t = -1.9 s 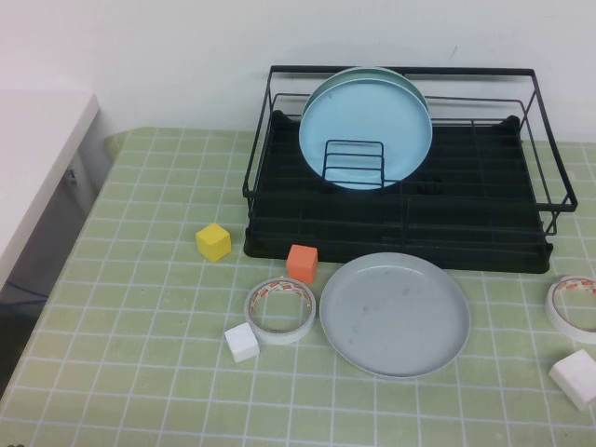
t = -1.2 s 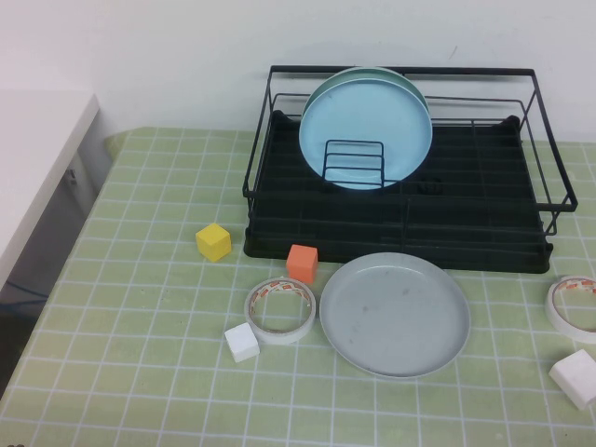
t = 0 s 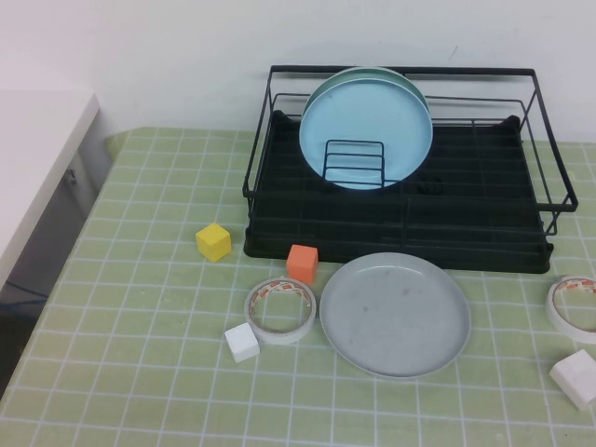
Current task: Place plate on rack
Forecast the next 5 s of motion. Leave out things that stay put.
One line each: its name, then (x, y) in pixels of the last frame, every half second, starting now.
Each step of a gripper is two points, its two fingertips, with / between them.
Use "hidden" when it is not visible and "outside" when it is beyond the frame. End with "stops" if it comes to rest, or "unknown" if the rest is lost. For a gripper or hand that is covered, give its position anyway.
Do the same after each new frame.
grey plate: (395, 315) (395, 315) (395, 315) (395, 315) (395, 315) (395, 315) (387, 321) (368, 338) (349, 355) (309, 367) (280, 368)
robot's left gripper: outside outside outside (105, 389)/(105, 389) (43, 426)/(43, 426) (53, 402)/(53, 402) (59, 402)/(59, 402) (61, 402)/(61, 402) (175, 398)/(175, 398) (180, 363)/(217, 340) (207, 393)/(225, 383)
robot's right gripper: outside outside outside outside (544, 356)/(544, 356) (473, 312)/(487, 315) (446, 329)/(469, 336) (439, 340)/(440, 340) (417, 339)/(418, 340) (367, 384)/(367, 384) (358, 344)/(358, 344)

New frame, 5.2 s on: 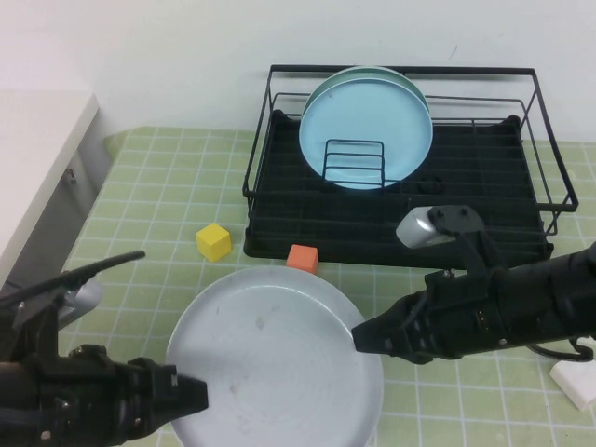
grey plate: (275, 366) (262, 347) (247, 287) (240, 179) (266, 69) (329, 74) (351, 114) (355, 125) (358, 136) (361, 145) (361, 145)
robot's left gripper: (212, 393)/(218, 391) (199, 363)/(205, 362) (193, 344)/(199, 346) (151, 126)/(159, 132) (210, 9)/(215, 18) (324, 14)/(327, 21) (347, 63)/(349, 70) (357, 81)/(359, 89) (361, 48)/(371, 84) outside outside
robot's right gripper: (352, 343)/(353, 342) (335, 316)/(347, 311) (323, 227)/(348, 206) (548, 333)/(549, 332) outside outside outside outside outside outside outside

